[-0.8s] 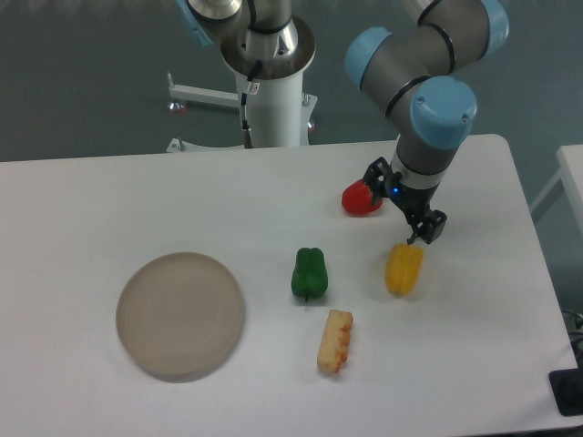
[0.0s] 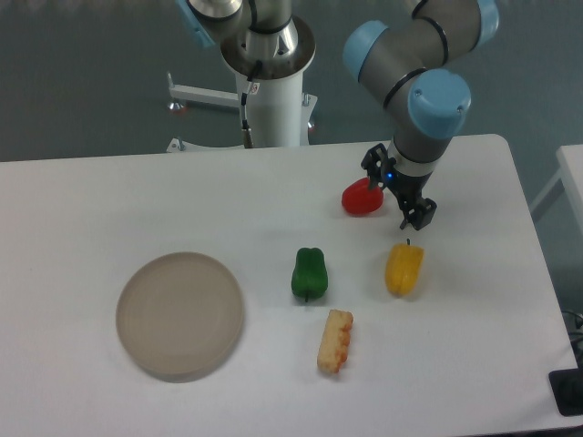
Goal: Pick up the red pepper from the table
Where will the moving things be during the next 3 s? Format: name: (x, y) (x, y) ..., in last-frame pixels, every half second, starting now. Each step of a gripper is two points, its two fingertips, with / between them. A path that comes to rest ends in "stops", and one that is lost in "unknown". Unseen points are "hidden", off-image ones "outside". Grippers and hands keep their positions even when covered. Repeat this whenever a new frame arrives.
red pepper: (362, 198) (362, 198) (362, 198) (362, 198) (367, 197) (388, 199) (387, 215)
gripper: (404, 223)/(373, 187) (380, 212)/(357, 175) (373, 214)/(353, 178) (372, 214)/(351, 178) (374, 202)/(365, 186) (396, 201)/(387, 190) (407, 218)/(396, 205)

